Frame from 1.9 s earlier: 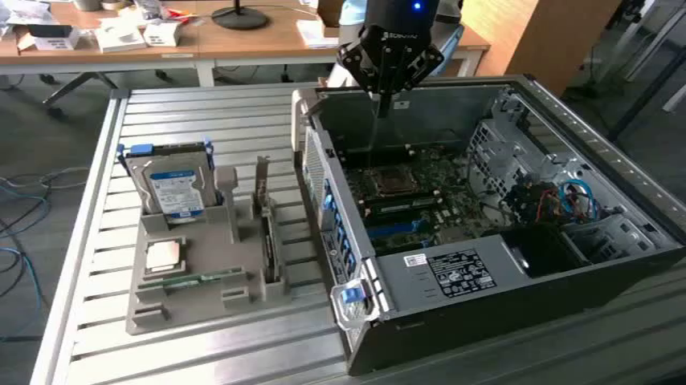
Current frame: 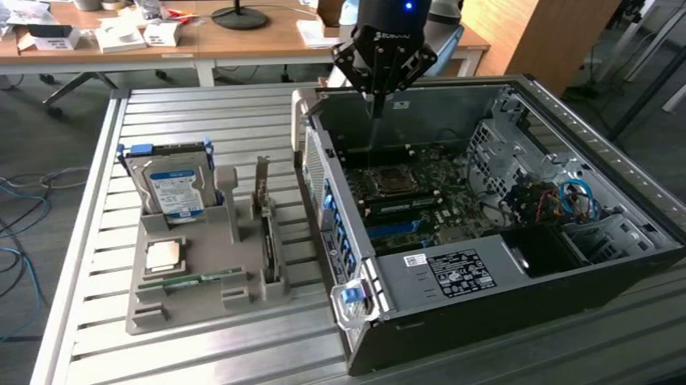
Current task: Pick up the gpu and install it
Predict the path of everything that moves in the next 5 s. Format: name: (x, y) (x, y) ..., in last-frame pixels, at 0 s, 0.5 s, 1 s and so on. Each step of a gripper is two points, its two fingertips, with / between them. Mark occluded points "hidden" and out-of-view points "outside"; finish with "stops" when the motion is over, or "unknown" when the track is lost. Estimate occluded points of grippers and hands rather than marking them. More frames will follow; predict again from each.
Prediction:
gripper: (374, 113)/(373, 113) (364, 114)/(363, 114) (352, 115)/(352, 115) (341, 116)/(340, 116) (331, 117)/(331, 117) (322, 118)/(322, 118) (313, 119)/(313, 119) (303, 121)/(303, 121) (297, 122)/(297, 122) (290, 122)/(289, 122) (280, 124)/(280, 124)

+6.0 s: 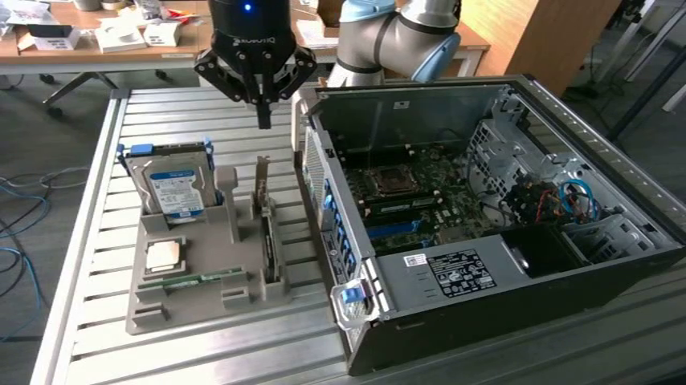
gripper: (266, 126)/(265, 126) (265, 126)/(265, 126) (261, 126)/(260, 126) (258, 127)/(257, 127) (258, 129)/(258, 129) (260, 135)/(259, 135) (260, 139)/(260, 139) (261, 145)/(261, 145) stops

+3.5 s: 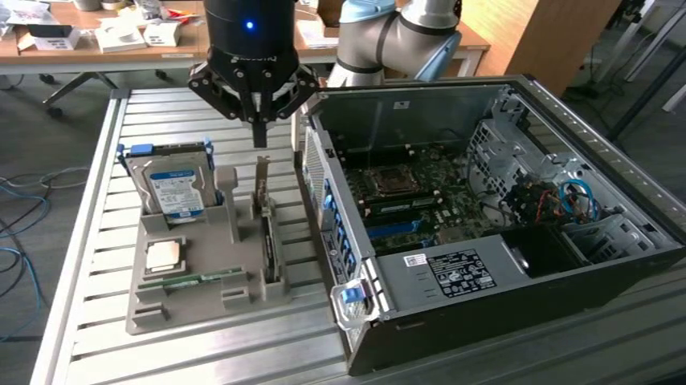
gripper: (261, 145)/(261, 145) (262, 150)/(262, 150) (262, 150)/(262, 150) (262, 150)/(262, 150) (262, 150)/(262, 150) (262, 150)/(262, 150) (269, 150)/(255, 150) (276, 149)/(248, 150) (277, 153)/(249, 153) (277, 158)/(249, 159) (277, 164)/(250, 165)

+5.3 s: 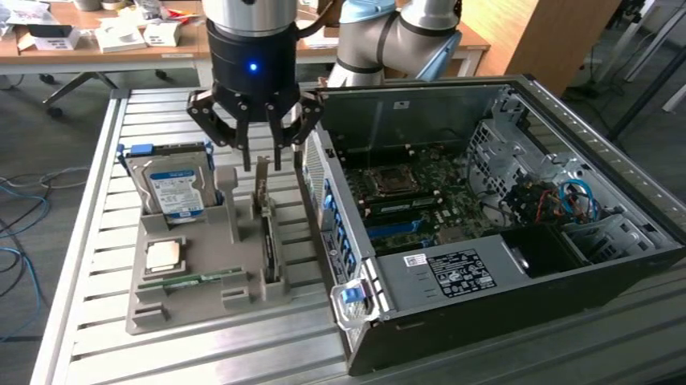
gripper: (277, 167)/(251, 168) (278, 172)/(251, 173) (278, 177)/(252, 178) (278, 182)/(253, 183) (279, 187)/(253, 188) (279, 192)/(254, 193) (279, 194)/(255, 195) (279, 194)/(255, 195) (282, 194)/(252, 195) (284, 195)/(250, 197) (286, 200)/(250, 202)

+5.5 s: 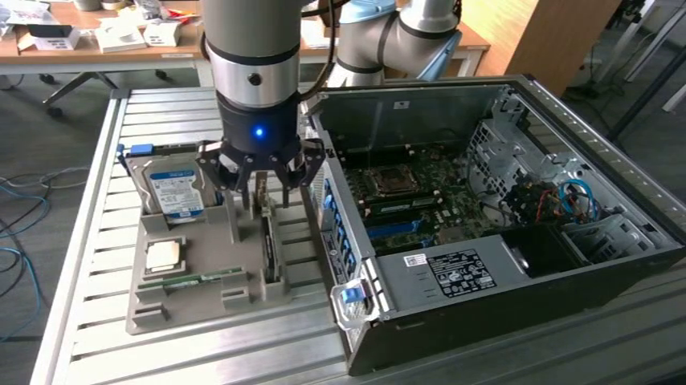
gripper: (286, 204)/(251, 206) (286, 208)/(252, 210) (286, 212)/(252, 214) (286, 216)/(253, 218) (286, 220)/(254, 222) (287, 224)/(254, 226) (287, 228)/(255, 230) stops

